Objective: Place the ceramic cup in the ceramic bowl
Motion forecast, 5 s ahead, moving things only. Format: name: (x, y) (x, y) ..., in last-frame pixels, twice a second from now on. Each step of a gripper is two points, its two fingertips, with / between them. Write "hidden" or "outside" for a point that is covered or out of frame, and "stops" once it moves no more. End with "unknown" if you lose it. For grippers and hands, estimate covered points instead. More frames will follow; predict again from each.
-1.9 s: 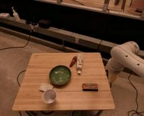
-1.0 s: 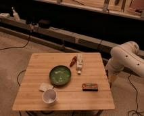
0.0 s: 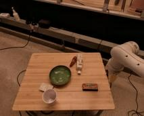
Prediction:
robot's right gripper: (111, 82)/(107, 68) (107, 82)/(103, 69) (90, 81)/(87, 67) (85, 81)/(82, 67) (79, 87)/(75, 72) (70, 92)/(65, 78) (66, 92)/(59, 80) (64, 93)/(58, 81) (66, 94)/(62, 81) (64, 99)/(61, 85) (65, 102)/(62, 88)

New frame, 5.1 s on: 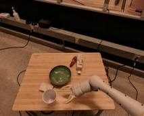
white ceramic cup: (50, 97) (50, 97) (50, 97) (50, 97) (50, 97) (50, 97) (50, 97) (50, 97) (49, 96) (49, 94) (52, 88)
robot's right gripper: (65, 102)/(62, 88) (64, 104)/(61, 89) (60, 100)/(58, 88) (59, 100)/(57, 88) (61, 102)/(58, 85) (59, 104)/(54, 87) (55, 105)/(51, 88) (52, 105)/(48, 88) (50, 104)/(47, 91) (50, 101)/(47, 92) (52, 92)/(51, 91)

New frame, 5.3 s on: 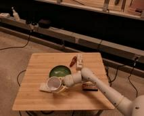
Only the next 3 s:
white ceramic cup: (54, 84) (60, 79) (65, 73) (66, 71) (65, 71) (63, 72) (60, 72)
robot's right gripper: (54, 88)/(54, 86) (59, 80)/(59, 78) (64, 74)/(64, 73) (66, 74)/(66, 70) (65, 78)/(66, 66) (64, 80)/(65, 66) (64, 80)/(65, 66)

